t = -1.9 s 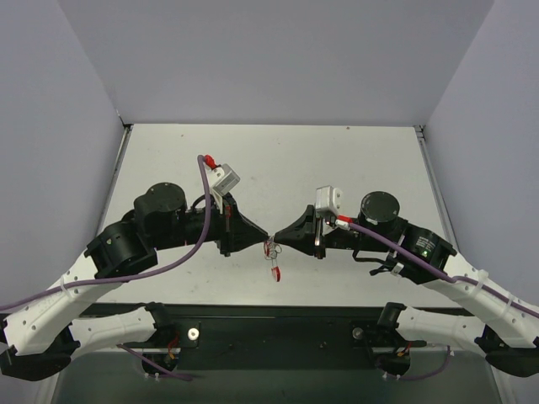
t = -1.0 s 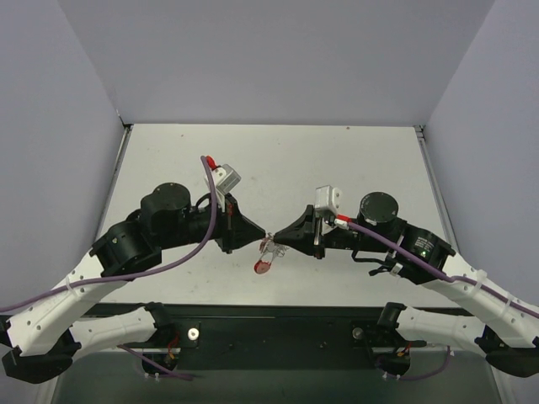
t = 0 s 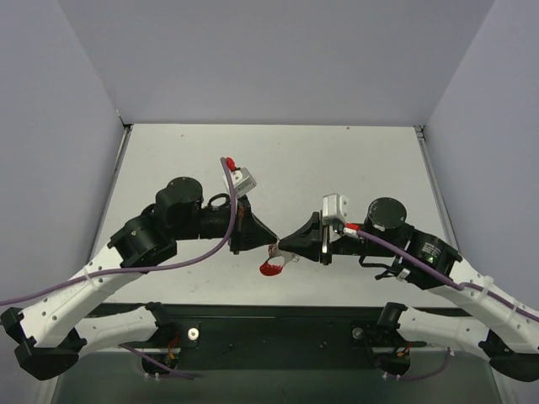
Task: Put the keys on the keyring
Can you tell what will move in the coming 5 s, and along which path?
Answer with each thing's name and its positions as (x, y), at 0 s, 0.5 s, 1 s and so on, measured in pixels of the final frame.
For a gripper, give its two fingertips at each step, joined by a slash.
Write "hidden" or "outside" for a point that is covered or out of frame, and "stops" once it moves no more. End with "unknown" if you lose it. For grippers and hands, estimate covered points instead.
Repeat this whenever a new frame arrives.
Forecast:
metal keyring holder with red handle: (276, 259) (275, 267) (277, 275) (283, 277) (283, 276) (280, 270) (274, 262) (267, 251) (259, 239) (251, 241) (257, 237)
small red-tagged key: (272, 249) (268, 258) (270, 266) (276, 271) (275, 270) (273, 264) (271, 254) (264, 244) (253, 235) stops
robot's left gripper: (277, 238)/(277, 239) (246, 223)/(259, 246) (257, 231)/(262, 258) (272, 236)/(273, 257) (270, 236)/(270, 259) (274, 239)/(274, 254) (273, 245)/(273, 245) (265, 218)/(265, 218) (254, 223)/(254, 223) stops
robot's right gripper: (277, 243)/(277, 243) (275, 245)/(275, 245) (278, 251)/(278, 251) (278, 254)/(278, 254) (277, 253)/(277, 253) (277, 251)/(277, 251) (276, 246)/(276, 246) (279, 251)/(277, 229) (266, 257)/(269, 234) (253, 271)/(256, 258) (245, 278)/(252, 255)

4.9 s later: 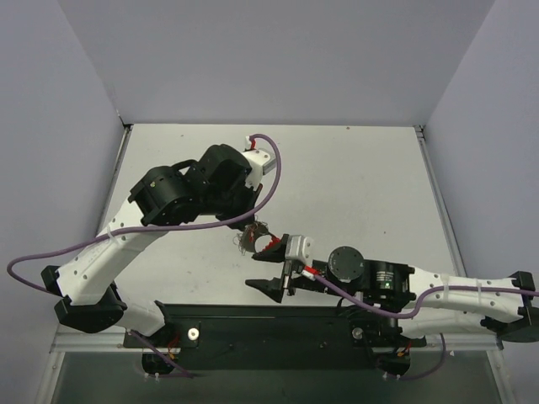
metal keyring holder with red handle: (257, 237) (257, 234) (257, 233) (263, 227) (266, 224) (267, 222) (265, 229) (262, 244) (256, 267) (236, 268) (231, 270)
small red-tagged key: (251, 234) (253, 232) (253, 231) (253, 228) (253, 225) (253, 224) (254, 229) (256, 239) (252, 260) (233, 263) (231, 255)
robot's left gripper: (253, 219)/(253, 219) (254, 218)/(254, 218) (256, 220)/(256, 220) (261, 218)/(261, 218) (260, 217)/(260, 217) (257, 219)/(257, 219) (255, 220)/(255, 220) (244, 230)/(244, 230) (256, 255)/(256, 255) (232, 255)/(232, 255) (232, 247)/(232, 247)
robot's right gripper: (246, 278)/(251, 258) (245, 264)/(255, 241) (248, 241)/(255, 231) (255, 223)/(256, 222) (257, 220)/(257, 220) (257, 220)/(257, 220) (258, 220)/(258, 220) (279, 246)/(296, 226) (299, 254)/(318, 236) (298, 259)/(317, 241) (299, 259)/(318, 242)

